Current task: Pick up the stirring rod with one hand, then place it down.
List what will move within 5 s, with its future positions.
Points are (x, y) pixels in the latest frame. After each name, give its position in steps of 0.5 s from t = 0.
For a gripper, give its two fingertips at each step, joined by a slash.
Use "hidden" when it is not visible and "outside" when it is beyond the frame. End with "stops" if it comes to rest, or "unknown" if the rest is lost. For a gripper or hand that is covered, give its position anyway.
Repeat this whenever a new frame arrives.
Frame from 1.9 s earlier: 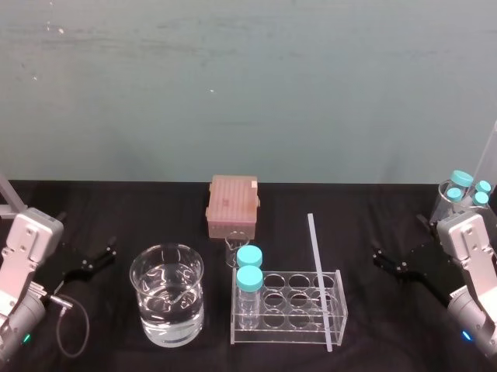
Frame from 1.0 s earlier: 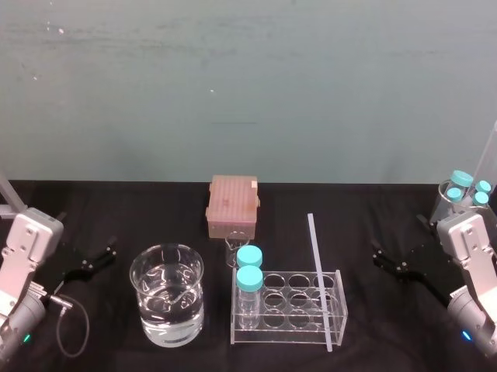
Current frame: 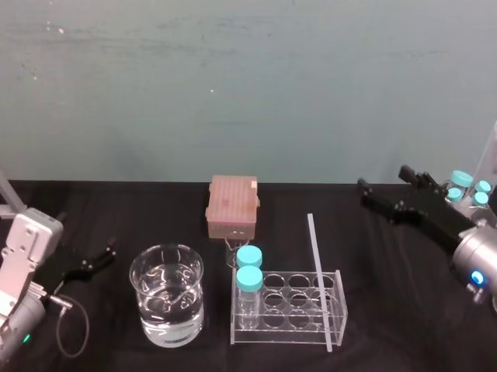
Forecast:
white stirring rod: (320, 282) (320, 282) (320, 282) (320, 282) (320, 282) (320, 282) (320, 282) (320, 282) (320, 278) (324, 249) (329, 195)
robot's right gripper: (359, 181)/(399, 169) (337, 204)/(364, 200) (320, 245)/(345, 236) (297, 253)/(322, 240) (287, 251)/(312, 239) (288, 250)/(313, 239) (291, 248)/(308, 241) (300, 246)/(305, 243) (303, 245)/(305, 244) (308, 216)/(311, 214) (321, 158)/(323, 156)

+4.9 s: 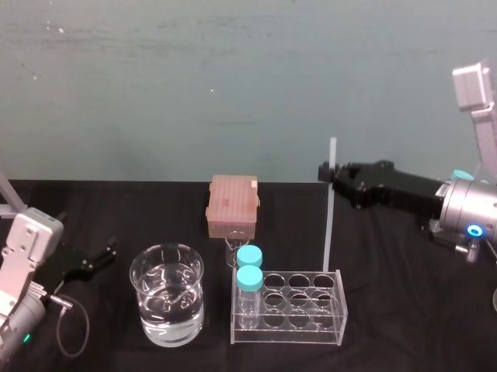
white stirring rod: (330, 205) (325, 155) (321, 150) (316, 146) (316, 146) (316, 146) (316, 146) (316, 146) (316, 146) (316, 146) (323, 148)
robot's right gripper: (319, 169)/(321, 168) (317, 120)/(320, 118) (308, 111)/(311, 110) stops

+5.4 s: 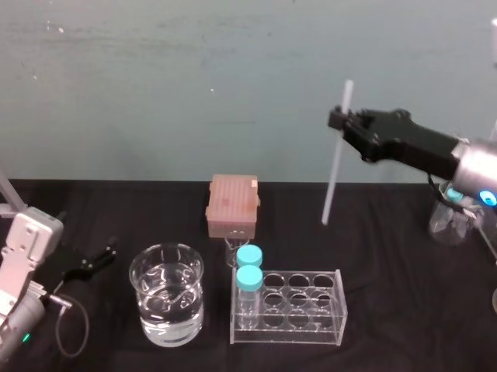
white stirring rod: (338, 153) (360, 219) (346, 229) (335, 241) (329, 254) (327, 267) (325, 275) (322, 277) (319, 278) stops
robot's right gripper: (329, 115)/(332, 113) (350, 185)/(352, 182) (335, 197)/(337, 194) (325, 212)/(328, 209) (318, 223)/(320, 220) (315, 238)/(317, 235) (313, 245)/(316, 242) (311, 248)/(315, 242) (303, 253)/(317, 234) (299, 259)/(323, 229) (301, 199)/(316, 167)

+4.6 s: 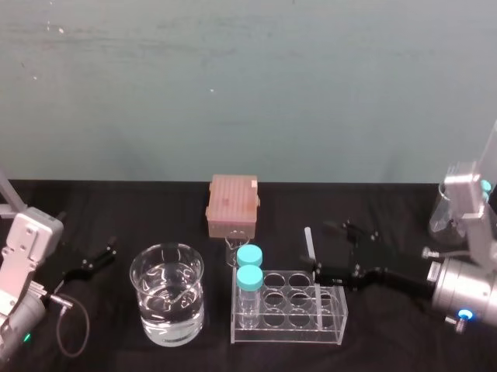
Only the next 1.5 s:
robot's right gripper: (298, 259)/(320, 227) (306, 165)/(324, 137) (340, 123)/(380, 114) (337, 172)/(376, 167)

